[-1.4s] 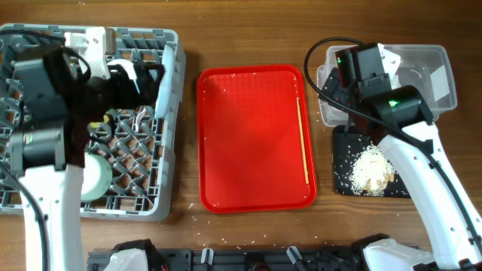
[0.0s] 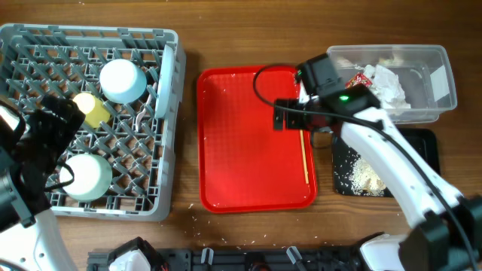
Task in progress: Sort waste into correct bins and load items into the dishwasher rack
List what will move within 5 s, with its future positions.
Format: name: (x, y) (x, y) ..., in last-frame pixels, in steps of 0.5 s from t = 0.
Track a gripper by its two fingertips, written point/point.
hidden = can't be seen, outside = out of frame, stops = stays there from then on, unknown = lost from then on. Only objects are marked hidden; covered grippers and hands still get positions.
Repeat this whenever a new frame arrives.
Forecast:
wooden chopstick: (302, 140) (296, 142) (240, 135) (140, 119) (135, 132) stops
robot's right gripper: (276, 118)/(310, 120) (291, 141)/(297, 141) (224, 76)/(224, 76) (132, 115)/(133, 115) (139, 114)/(168, 109) (284, 129)/(325, 137) (270, 131)/(311, 139) (277, 122)/(311, 120) (313, 148)/(345, 140) (347, 138)/(386, 136) (348, 138)/(389, 136)

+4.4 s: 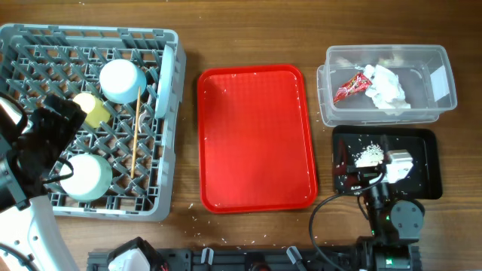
robot's left gripper: (53, 144)/(77, 105) (53, 144)/(77, 105) (53, 144)/(77, 105) (53, 144)/(77, 105) (92, 150)/(121, 121) (138, 165)/(168, 153) (130, 146)/(166, 145) (129, 144)/(165, 142) stops

